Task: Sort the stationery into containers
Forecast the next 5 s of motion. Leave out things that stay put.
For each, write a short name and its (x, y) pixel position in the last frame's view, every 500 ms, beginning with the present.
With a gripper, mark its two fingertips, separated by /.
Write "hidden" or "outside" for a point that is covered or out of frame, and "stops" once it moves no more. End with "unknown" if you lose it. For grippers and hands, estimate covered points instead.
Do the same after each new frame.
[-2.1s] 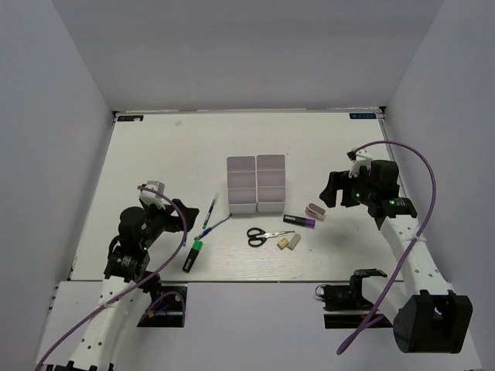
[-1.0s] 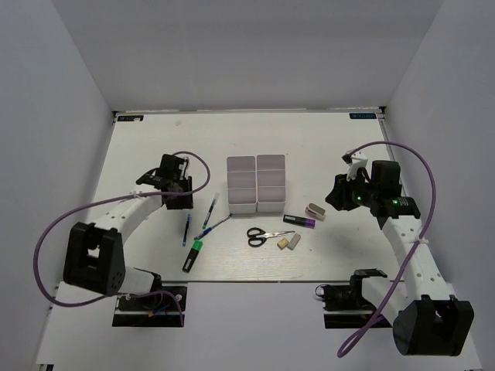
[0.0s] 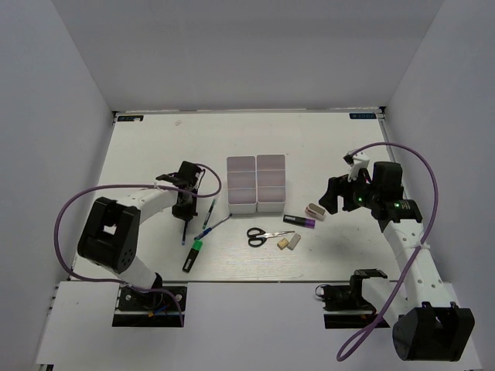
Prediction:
dark blue pen: (186, 229) (224, 175) (244, 157) (246, 155) (245, 164) (243, 166) (243, 166) (243, 166) (243, 166) (243, 166) hidden
green pen with clear cap: (210, 211) (210, 211) (210, 211) (210, 211) (210, 211) (210, 211) (210, 211) (210, 211) (208, 209) (210, 190) (242, 160)
robot's left gripper: (187, 219)/(187, 219) (229, 166)/(229, 166) (249, 146)/(249, 146) (251, 146)/(251, 146) (246, 148)/(252, 152) (198, 168)/(210, 170) (203, 199)/(215, 201) (208, 204)/(215, 205) (208, 203)/(208, 203) (213, 182)/(213, 182) (247, 152)/(247, 152)
robot's right gripper: (320, 200)/(340, 194) (328, 198)/(330, 197) stops

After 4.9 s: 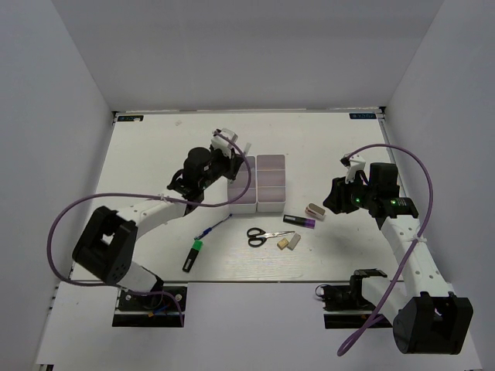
green pen with clear cap: (241, 162) (250, 145) (250, 149) (246, 163) stops
blue ballpoint pen: (213, 227) (213, 227) (213, 227) (213, 227) (213, 227) (213, 227) (213, 227) (213, 227) (219, 213) (246, 170) (273, 140)
robot's left gripper: (243, 157)/(243, 157) (253, 139)/(253, 139) (253, 144)/(253, 144) (245, 149)/(252, 154) (232, 173)/(232, 173) (215, 210)/(224, 218) (216, 223)/(222, 230) (217, 222)/(219, 225) (215, 221)/(215, 221) (253, 164)/(253, 164) (278, 129)/(278, 129)

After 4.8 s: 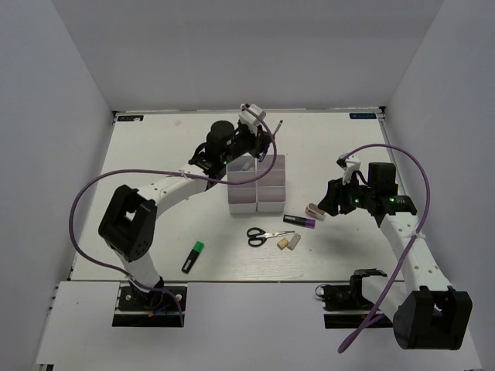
blue ballpoint pen: (271, 141) (277, 138) (274, 147) (274, 160) (275, 165) (275, 165) (275, 165) (275, 165) hidden hidden hidden
small pink stapler: (316, 211) (316, 211) (316, 211) (316, 211) (316, 211) (316, 211) (316, 209) (301, 181) (280, 176) hidden hidden
robot's left gripper: (274, 137)/(274, 137) (280, 134)/(280, 134) (275, 144)/(275, 144) (270, 148)/(277, 152) (269, 152)/(270, 153) (187, 232)/(201, 240) (181, 241)/(196, 249) (181, 241)/(197, 249) (181, 243)/(198, 251) stops
robot's right gripper: (319, 205)/(329, 200) (318, 205)/(328, 200) (318, 205)/(329, 200) (317, 206)/(329, 200) (320, 209)/(328, 204) (312, 210)/(324, 200) (311, 213)/(315, 209) (302, 176)/(304, 169) (276, 183)/(275, 176) (266, 183)/(264, 177) (268, 181)/(265, 170)

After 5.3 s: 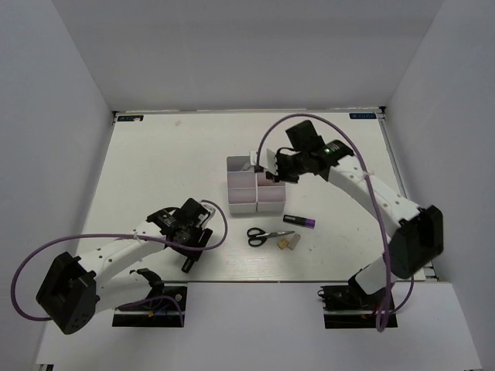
green-capped highlighter: (193, 257) (191, 256) (209, 231) (243, 181) hidden hidden hidden hidden (241, 184) stops
purple-capped highlighter: (299, 221) (299, 221) (299, 221) (299, 221) (299, 221) (299, 221) (299, 221) (298, 222) (298, 220) (303, 224) (303, 206)
robot's left gripper: (180, 248)/(197, 257) (190, 254)/(197, 257) (205, 232)/(212, 235) (243, 175)/(250, 179) (250, 158)/(257, 162) (246, 164)/(253, 167) (237, 166)/(252, 171) (235, 163)/(253, 169) (200, 179)/(219, 186) (181, 211)/(196, 216) (181, 221)/(195, 228)
robot's right gripper: (272, 180)/(272, 177) (303, 229)/(305, 215) (306, 227)/(312, 213) (311, 216)/(311, 216) (311, 216)/(314, 214) (309, 220)/(318, 210) (306, 223)/(315, 212) (299, 230)/(304, 218) (301, 226)/(304, 217) (306, 226)/(307, 221) (304, 195)/(304, 189)

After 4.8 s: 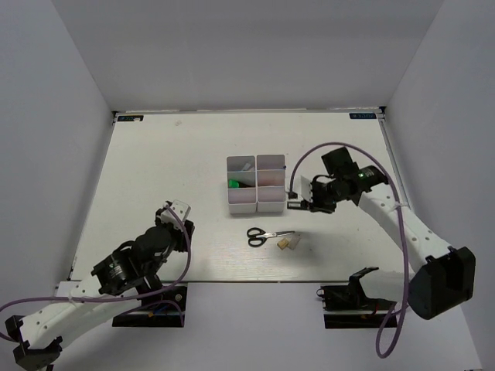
purple-capped highlighter: (303, 206) hidden hidden (245, 172) hidden hidden (242, 185) stops
robot's left gripper: (179, 220)/(194, 226) (185, 226)/(198, 234) (184, 226)/(198, 233) (183, 225)/(197, 232) (182, 224)/(197, 232) (196, 229)/(196, 229) (221, 239)/(227, 240) (243, 223)/(251, 223) (243, 229)/(251, 229) (246, 232)/(253, 232) (249, 234)/(250, 234)
robot's right gripper: (310, 210)/(310, 204) (280, 174)/(279, 168) (253, 176)/(249, 171) (249, 168)/(245, 164) (259, 176)/(250, 168) (247, 166)/(247, 166) (304, 183)/(308, 174) (313, 218)/(318, 212) (316, 216)/(322, 210) stops

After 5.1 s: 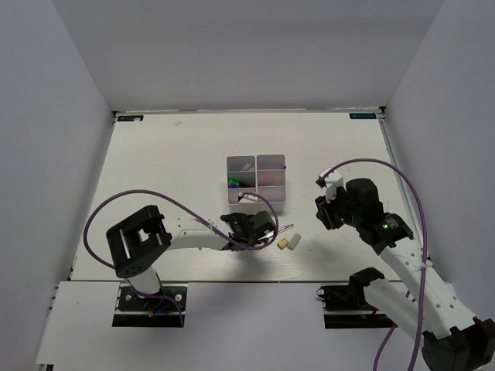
black-handled scissors: (268, 234) (261, 242) hidden (234, 191) (234, 194) (236, 196) hidden (237, 202) stops
robot's left gripper: (249, 235)/(250, 235) (240, 235)/(241, 235) (222, 199)/(223, 199) (210, 182)/(211, 182) (208, 188)/(209, 188) (213, 189)/(214, 190) (225, 179)/(228, 180) (226, 179)/(226, 179) (183, 234)/(201, 242) (191, 242)/(208, 251) (210, 248)/(221, 257)
robot's right gripper: (317, 214)/(324, 209) (317, 214)/(324, 209) (317, 214)/(324, 209) (318, 215)/(325, 210) (318, 215)/(326, 210) (318, 215)/(326, 210) (319, 215)/(328, 208) (311, 228)/(312, 226) (307, 257)/(300, 245) (298, 243)/(289, 232) (296, 241)/(296, 241)

